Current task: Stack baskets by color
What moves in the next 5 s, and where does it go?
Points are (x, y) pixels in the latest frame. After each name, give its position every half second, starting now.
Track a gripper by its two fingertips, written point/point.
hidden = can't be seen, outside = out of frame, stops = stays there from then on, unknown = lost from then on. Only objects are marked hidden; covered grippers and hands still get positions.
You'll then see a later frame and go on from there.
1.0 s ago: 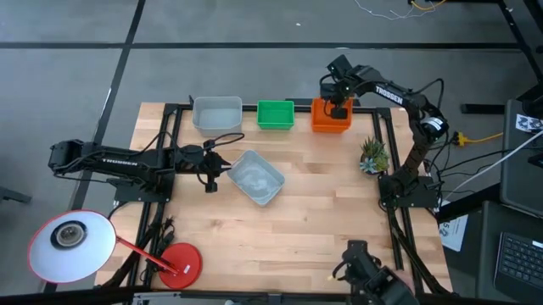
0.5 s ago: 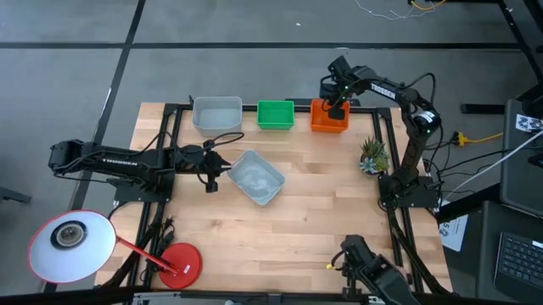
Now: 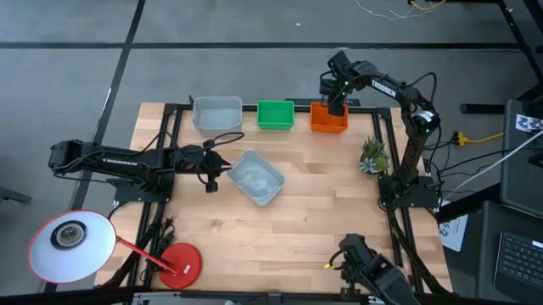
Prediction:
translucent gray basket: (256, 177) (256, 177) (256, 177) (256, 177) (256, 177) (256, 177) (253, 171) (230, 144) (222, 126) (218, 111) (217, 112)
robot's left gripper: (232, 165)/(232, 168) (234, 163)/(235, 165) (238, 166)/(238, 169) (247, 179)/(246, 182) (244, 189)/(242, 197) (249, 188)/(245, 195) (249, 188)/(247, 193) (240, 171)/(240, 171) (223, 128)/(223, 128) (218, 124)/(218, 124) (219, 125)/(219, 127)
robot's right gripper: (328, 104)/(329, 99) (312, 114)/(314, 110) (320, 141)/(320, 135) (347, 134)/(348, 127) (354, 134)/(356, 127) (349, 147)/(350, 140) (329, 161)/(331, 155) (322, 173)/(323, 167) (319, 174)/(320, 168) (320, 180)/(320, 174) (320, 180)/(320, 174)

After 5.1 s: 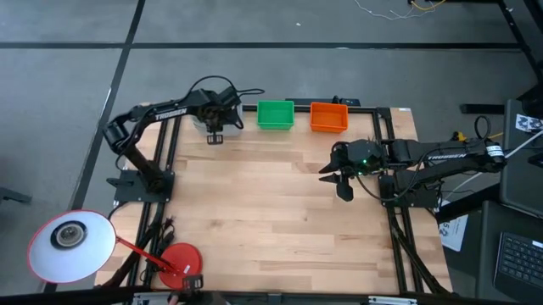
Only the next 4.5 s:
robot's left gripper: (218, 124)/(218, 127) (211, 125)/(213, 128) (211, 153)/(212, 157) (215, 168)/(214, 172) stops
robot's right gripper: (320, 180)/(320, 174) (322, 185)/(321, 179) (329, 183)/(328, 177) (337, 186)/(335, 180) stops

